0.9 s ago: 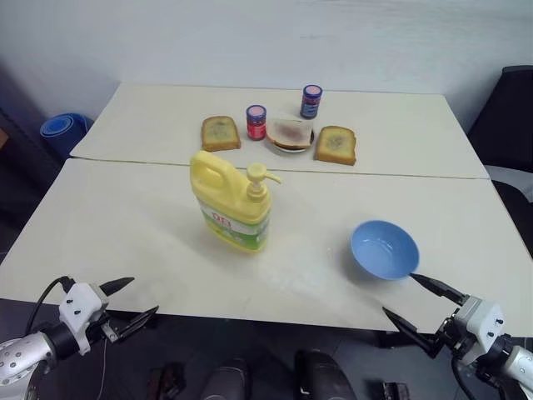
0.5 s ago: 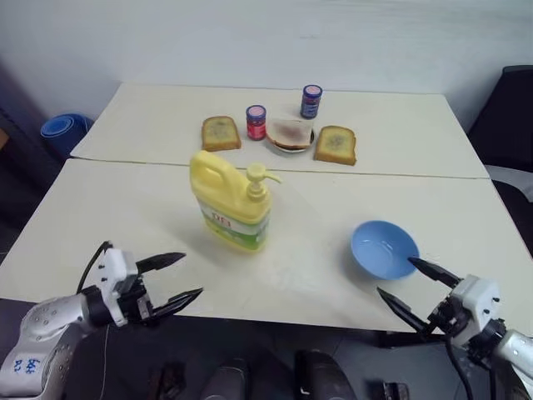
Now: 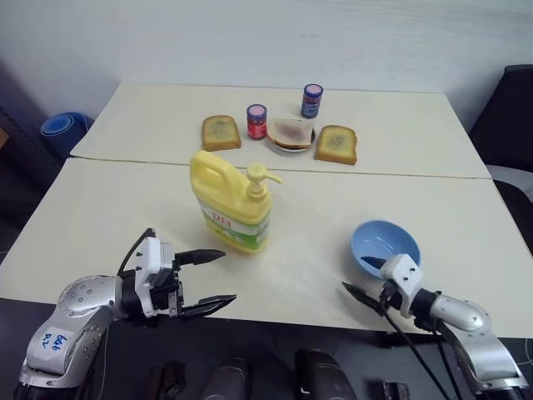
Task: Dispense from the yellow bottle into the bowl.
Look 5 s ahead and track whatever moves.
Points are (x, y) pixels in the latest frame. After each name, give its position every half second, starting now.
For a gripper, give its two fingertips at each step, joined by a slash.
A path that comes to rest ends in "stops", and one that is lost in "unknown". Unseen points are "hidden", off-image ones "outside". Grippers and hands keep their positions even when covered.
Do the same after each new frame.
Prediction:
blue bowl: (385, 250) (383, 240) (381, 238) (379, 235) (353, 221) (316, 196) (300, 193) (301, 208) (302, 213) (301, 212) (298, 214)
left gripper: (226, 253)/(236, 296) (207, 238)/(222, 274) (207, 236)/(221, 273) (207, 234)/(220, 272) (225, 203)/(234, 229) (263, 152)/(267, 163) (281, 141)/(283, 145) (279, 154)/(280, 158) (276, 160)/(278, 164) (273, 164)/(275, 168) (271, 169)/(273, 173)
right gripper: (361, 258)/(341, 282) (358, 250)/(339, 272) (358, 248)/(344, 263) (357, 247)/(349, 254) (338, 237)/(331, 245) (308, 219)/(301, 231) (295, 218)/(290, 230) (297, 234)/(293, 247) (298, 241)/(293, 253) (295, 239)/(291, 252) (293, 239)/(288, 252)

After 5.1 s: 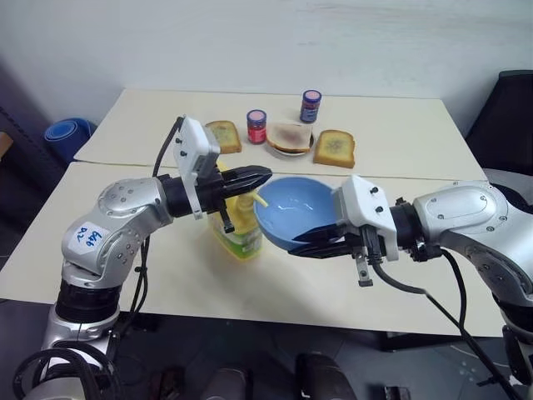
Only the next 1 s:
blue bowl: (297, 215) (358, 215) (383, 229)
left gripper: (271, 170)/(272, 174) (212, 180)/(213, 185) (179, 230)/(187, 244)
right gripper: (292, 239)/(287, 252) (349, 234)/(343, 243) (367, 241)/(363, 256)

